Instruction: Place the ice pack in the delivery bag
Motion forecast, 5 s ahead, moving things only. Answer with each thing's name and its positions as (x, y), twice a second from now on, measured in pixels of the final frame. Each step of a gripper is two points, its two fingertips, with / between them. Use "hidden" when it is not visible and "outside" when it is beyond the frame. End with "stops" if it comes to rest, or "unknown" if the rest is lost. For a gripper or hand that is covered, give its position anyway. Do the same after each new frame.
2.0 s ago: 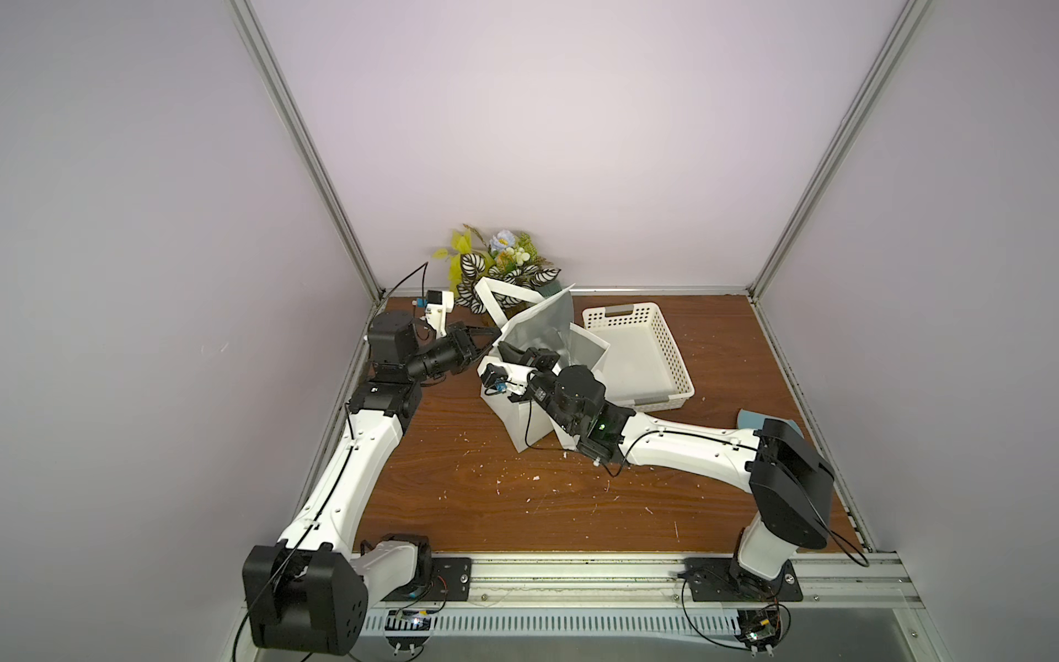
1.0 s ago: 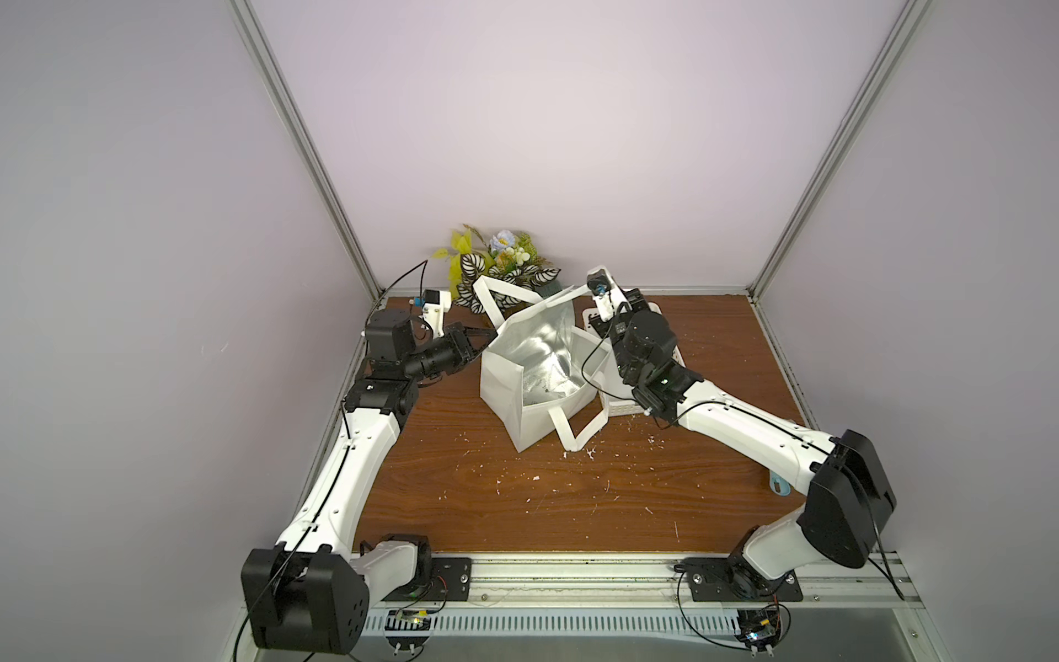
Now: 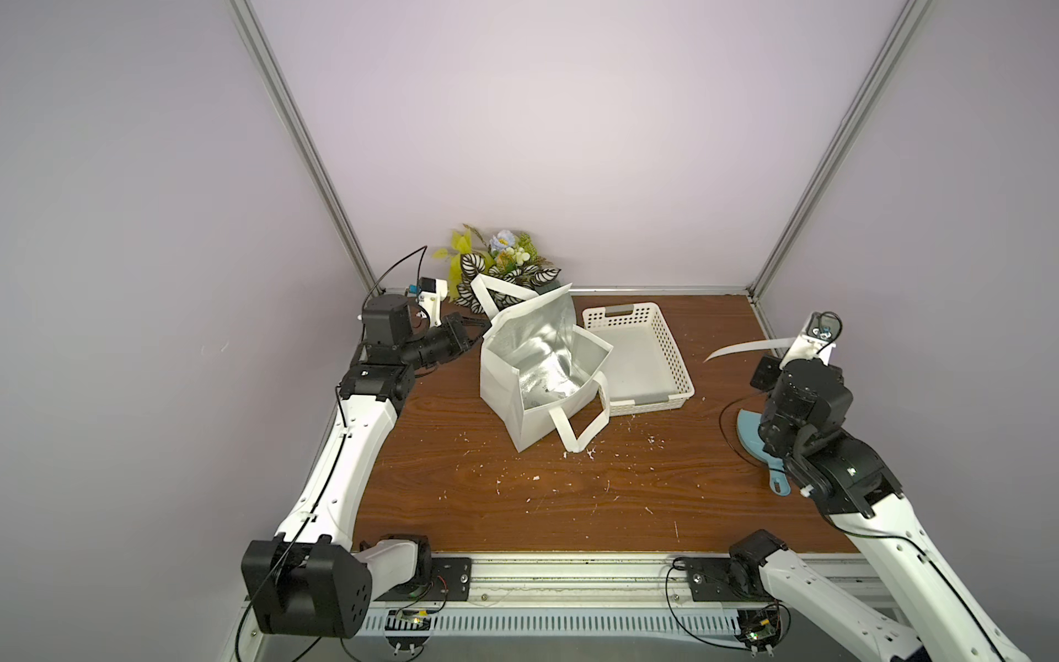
white adhesive backing strip: (743, 346) (700, 420) (695, 419) hidden hidden hidden (693, 420) hidden hidden hidden (693, 420)
robot's left gripper: (488, 324)/(489, 323) (488, 324)/(490, 323) (468, 319)/(487, 312) (453, 343)/(477, 341) (448, 353)/(473, 350) (464, 351)/(487, 352) (477, 359)/(495, 363) (479, 362)/(498, 369) (482, 363)/(500, 373) (478, 360)/(498, 368) (466, 358)/(490, 366)
robot's right gripper: (795, 340)/(796, 340) (738, 419)/(758, 425) (704, 374)/(755, 383) (616, 340)/(653, 325) (583, 404)/(603, 378) (542, 425)/(549, 414) (528, 398)/(536, 389) (521, 383)/(528, 375) (522, 380)/(528, 372) (520, 382)/(533, 366) (566, 357)/(586, 335)

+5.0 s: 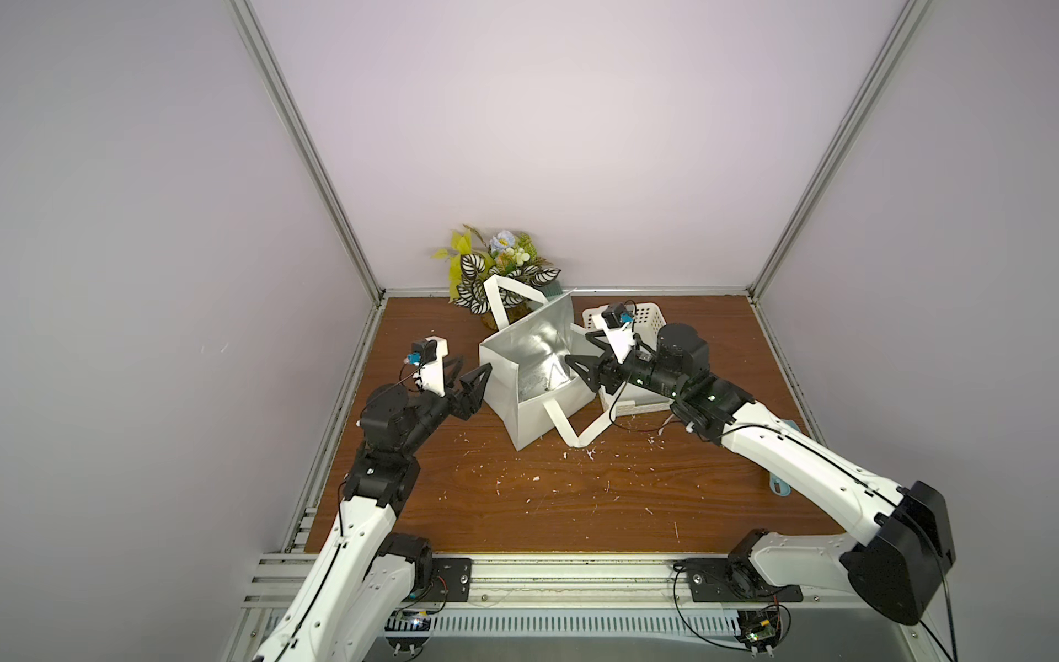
robot's left gripper: (466, 358)/(490, 366) (459, 350)/(487, 354) (489, 251)/(508, 253) (534, 281)/(547, 284) (552, 307)/(563, 310) (557, 324)/(567, 327) (561, 331)/(570, 334) (561, 331)/(570, 333) (547, 325)/(556, 327) (541, 340)/(546, 341) (550, 344)/(553, 345)
robot's right gripper: (566, 357)/(586, 335) (603, 363)/(623, 346) (605, 368)/(616, 357) (597, 368)/(608, 358) (587, 353)/(597, 343) (579, 351)/(595, 328) (573, 356)/(582, 329) (567, 347)/(569, 324) (563, 351)/(562, 329) (560, 357)/(559, 333) (558, 356)/(557, 341)

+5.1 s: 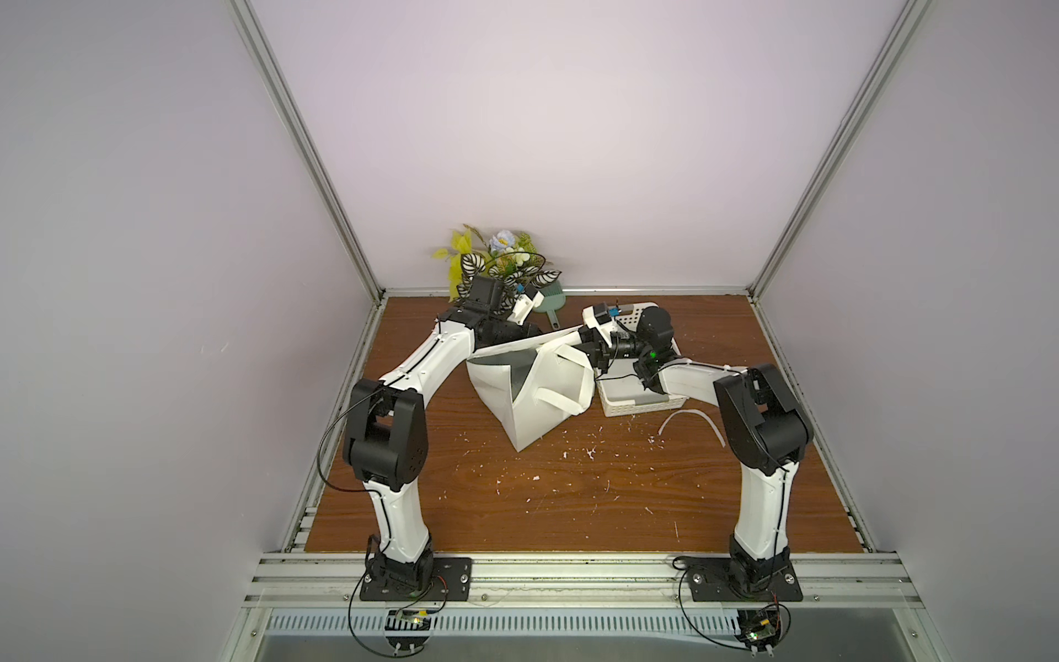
robot's left gripper: (550, 344)/(553, 345) (533, 311)/(545, 312) (529, 322)/(541, 325) (508, 340)/(519, 341) (524, 373)/(533, 373) (504, 305)/(516, 306) (537, 310)/(550, 313) (554, 321)/(567, 325) stops

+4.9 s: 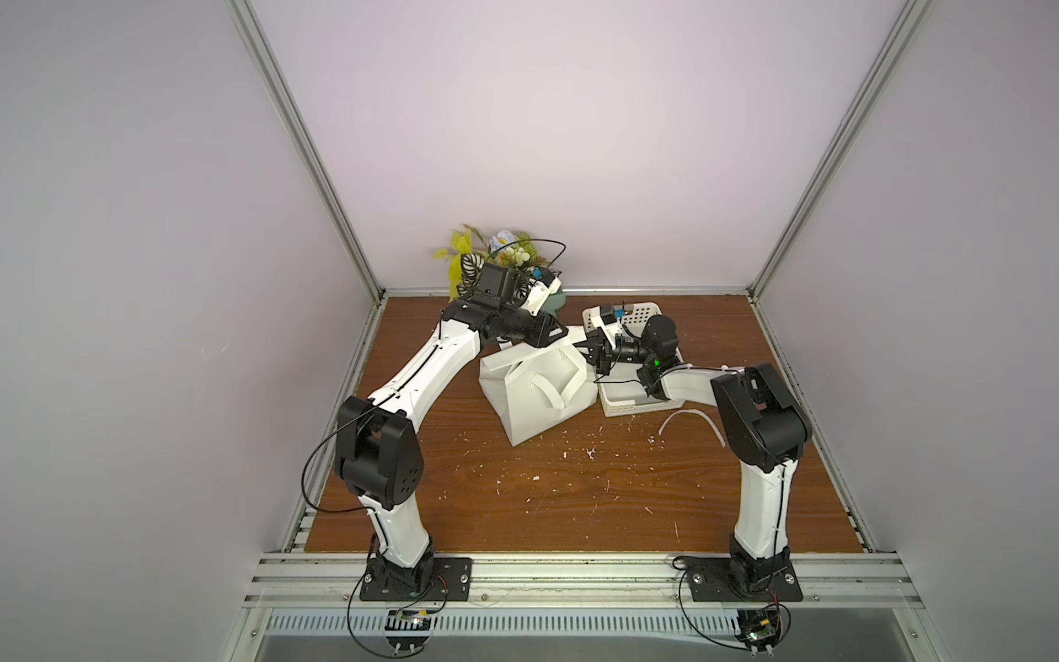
robot's right gripper: (564, 346)/(564, 345) (564, 347)/(564, 347) (564, 348)/(564, 347) (564, 355)/(564, 344) (579, 364)/(586, 338) (593, 362)/(609, 345) (567, 373)/(581, 360) (578, 376)/(579, 376) (579, 389)/(596, 376) (570, 330)/(582, 316) (571, 338)/(572, 335)

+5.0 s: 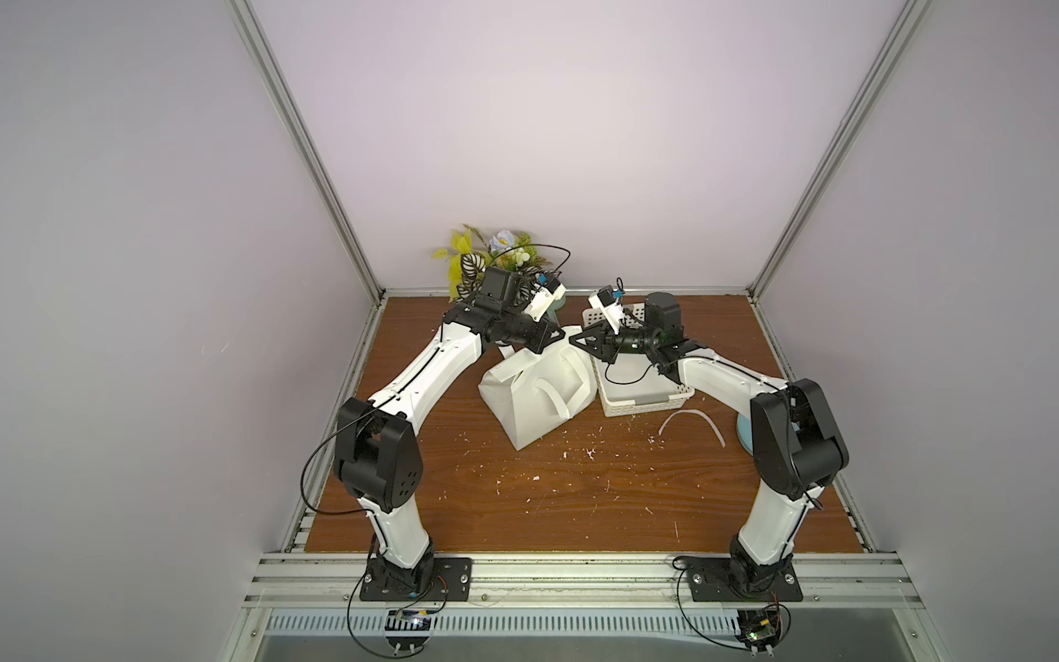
robot's left gripper: (565, 336)/(566, 336) (534, 327)/(553, 337) (481, 356)/(518, 374) (480, 352)/(517, 368) (497, 359)/(508, 365) (504, 362)/(504, 363) (506, 365)/(506, 366) stops
robot's right gripper: (571, 338)/(572, 335) (574, 334)/(575, 334) (574, 334)/(574, 333) (573, 332)/(574, 332) (573, 330)/(573, 329) (574, 334)/(579, 325) (579, 289)/(585, 282) (518, 340)/(521, 335) (519, 357)/(525, 345) (515, 365)/(524, 343) (512, 364)/(525, 341)

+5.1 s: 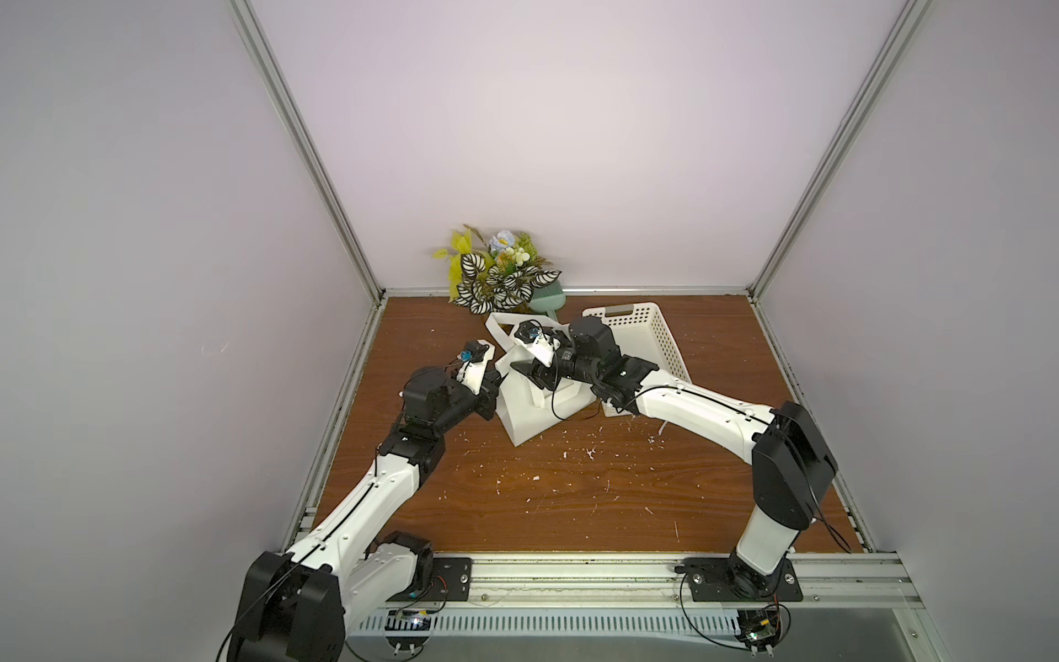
robot's right gripper: (514, 364)/(526, 341) (519, 372)/(526, 343) (527, 348)/(530, 315) (520, 352)/(520, 322) (518, 358)/(517, 335) (514, 363)/(512, 345) (513, 362)/(513, 356) (510, 368)/(510, 364) (510, 368)/(510, 364) (510, 368)/(510, 363) (518, 369)/(518, 346)

